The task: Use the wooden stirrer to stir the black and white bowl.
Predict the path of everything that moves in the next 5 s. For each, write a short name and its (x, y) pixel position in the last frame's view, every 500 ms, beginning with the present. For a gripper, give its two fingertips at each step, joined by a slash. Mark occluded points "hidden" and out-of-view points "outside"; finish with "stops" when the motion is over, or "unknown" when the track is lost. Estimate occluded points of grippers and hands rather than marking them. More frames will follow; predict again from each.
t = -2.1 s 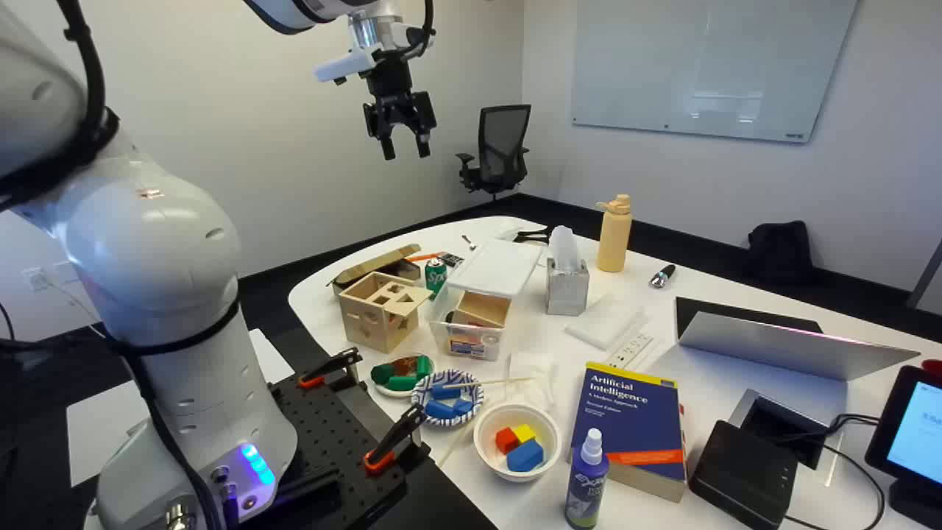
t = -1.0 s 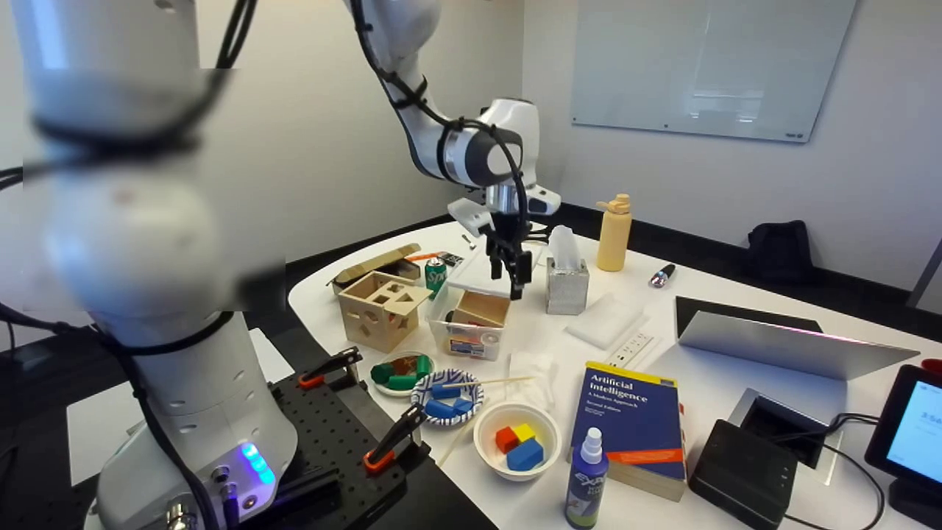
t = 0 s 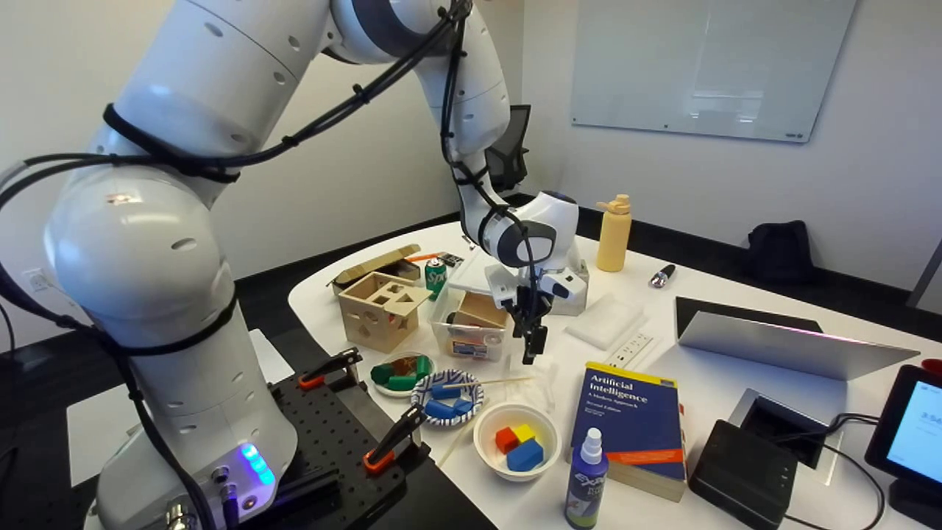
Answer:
wooden stirrer: (487, 383) (487, 383) (487, 383) (488, 383) (490, 383) (495, 381) (499, 347) (500, 353) (496, 371) stops
gripper: (528, 362)/(517, 338) (525, 376)/(518, 349) (509, 394)/(504, 366) (498, 399)/(494, 371) (492, 395)/(490, 384) (493, 387)/(492, 385) (497, 354)/(497, 352) (499, 359)/(499, 358) (490, 380)/(491, 379) (493, 382)/(493, 381) (500, 381)/(500, 380)

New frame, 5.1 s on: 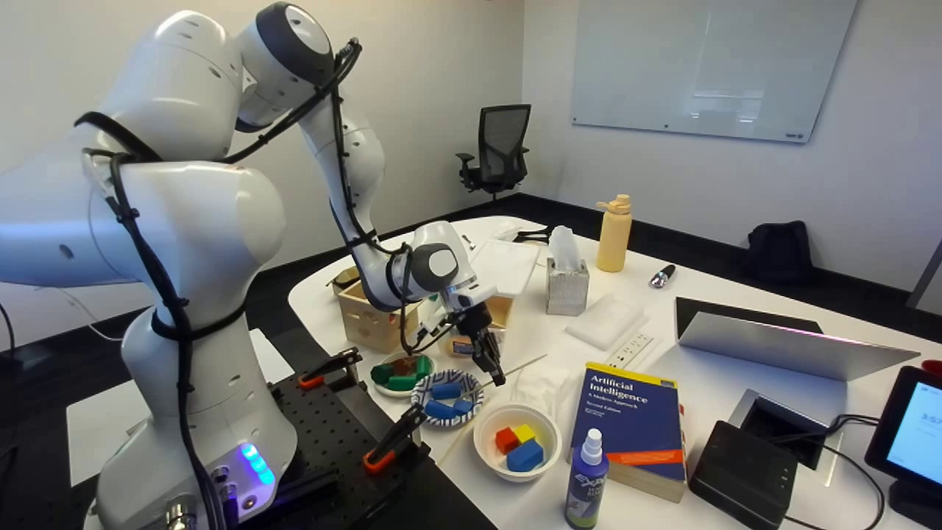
wooden stirrer: (502, 377) (499, 380) (496, 383) (496, 376) (498, 368) (490, 366) (482, 370) (479, 369) (484, 366) (490, 364) (482, 367)
gripper: (502, 381)/(502, 380) (504, 389)/(504, 387) (497, 388)/(497, 387) (493, 383)/(493, 382) (500, 374)/(500, 373) (492, 369)/(493, 368) (484, 373)/(484, 373) (480, 368)/(481, 367) (484, 366)/(485, 366) (494, 367)/(494, 366) (483, 370)/(484, 369)

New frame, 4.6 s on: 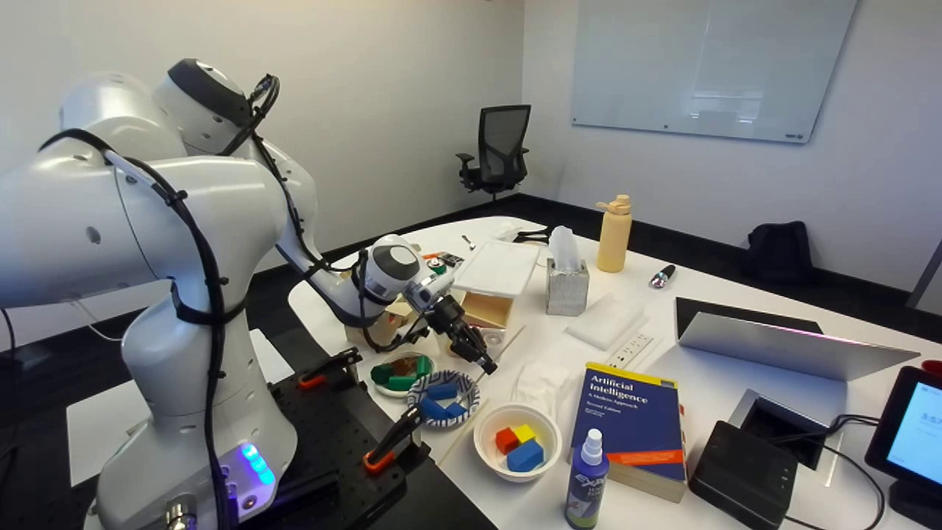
black and white patterned bowl: (443, 399) (441, 401) (441, 401) (443, 399) (443, 399) (441, 400) (441, 400) (442, 400) (444, 400) (455, 398) (465, 397)
blue block: (442, 392) (440, 393) (440, 393) (442, 392) (442, 392) (441, 393) (441, 393) (442, 393) (444, 393) (453, 392) (463, 392)
blue block: (433, 409) (430, 409) (430, 409) (431, 408) (431, 408) (429, 408) (428, 408) (428, 408) (431, 406) (441, 401) (451, 397)
blue block: (455, 409) (452, 412) (452, 412) (454, 410) (453, 411) (449, 413) (447, 414) (447, 414) (450, 412) (461, 405) (472, 397)
gripper: (493, 368)/(494, 367) (481, 370)/(482, 369) (479, 366)/(479, 366) (486, 363)/(487, 362) (490, 369)/(491, 368) (485, 370)/(486, 370) (486, 366)/(487, 365) (492, 367)/(492, 367) (496, 369)/(496, 368) (514, 360)/(513, 360) (515, 362)/(513, 361)

